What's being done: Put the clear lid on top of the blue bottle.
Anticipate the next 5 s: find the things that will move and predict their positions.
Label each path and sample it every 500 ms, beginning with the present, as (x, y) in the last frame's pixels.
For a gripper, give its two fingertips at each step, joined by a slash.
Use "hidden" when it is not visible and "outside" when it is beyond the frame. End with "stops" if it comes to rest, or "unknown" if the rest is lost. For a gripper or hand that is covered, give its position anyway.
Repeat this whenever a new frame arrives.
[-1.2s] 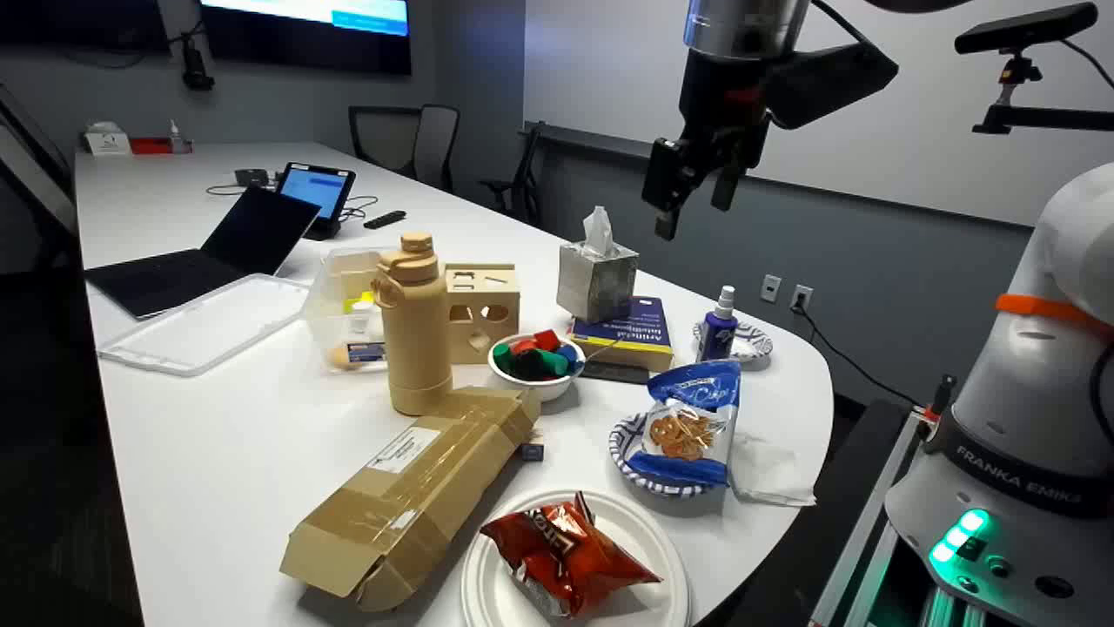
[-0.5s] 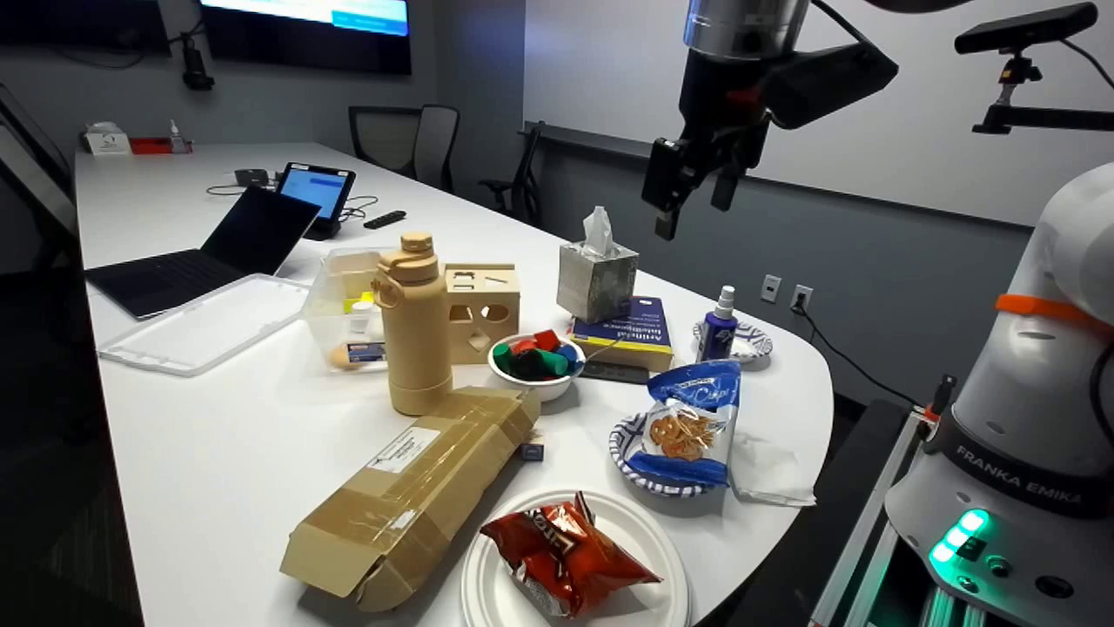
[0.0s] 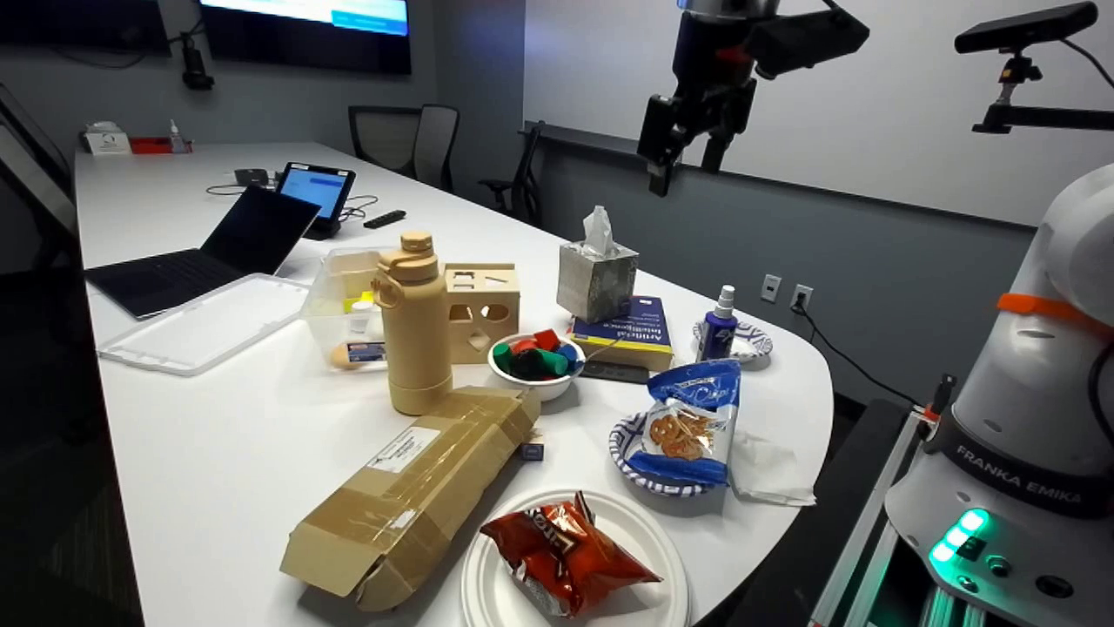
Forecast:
clear plastic lid: (670, 364) (670, 364) (670, 364) (670, 364) (670, 364) (670, 364) (670, 364) (670, 364) (669, 363) (667, 363) (660, 339)
gripper: (706, 171)/(659, 193) (685, 166)/(645, 177) (681, 239)/(644, 248) (682, 276)/(645, 284) (685, 309)/(650, 316) (694, 336)/(658, 341) (694, 358)/(657, 363) (694, 368)/(660, 372) (684, 374)/(671, 375) (679, 372)/(668, 373) (669, 344)/(658, 344)

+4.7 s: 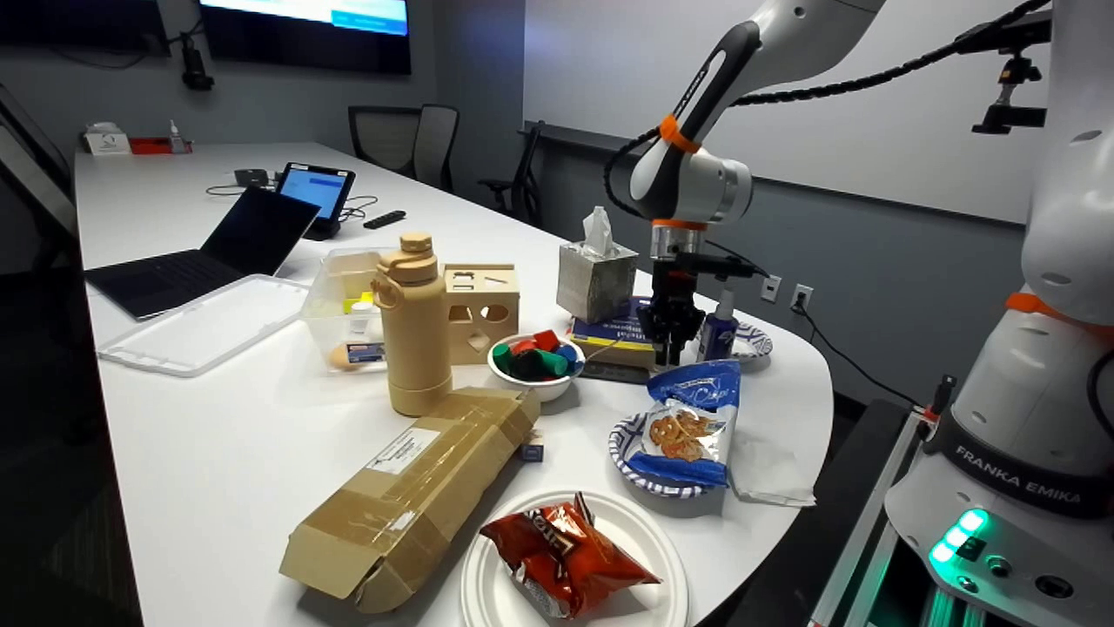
clear plastic lid: (667, 362) (655, 320) (668, 287) (711, 268) (724, 264) (731, 264) (728, 272) (729, 278) (728, 282) stops
gripper: (674, 365)/(663, 365) (664, 321)/(652, 321) (678, 291)/(664, 289) (725, 271)/(708, 268) (741, 264)/(725, 260) (744, 269)/(727, 265) (738, 277)/(723, 274) (740, 282)/(725, 279) (741, 284)/(725, 281) (738, 291)/(722, 288) (733, 295)/(718, 292)

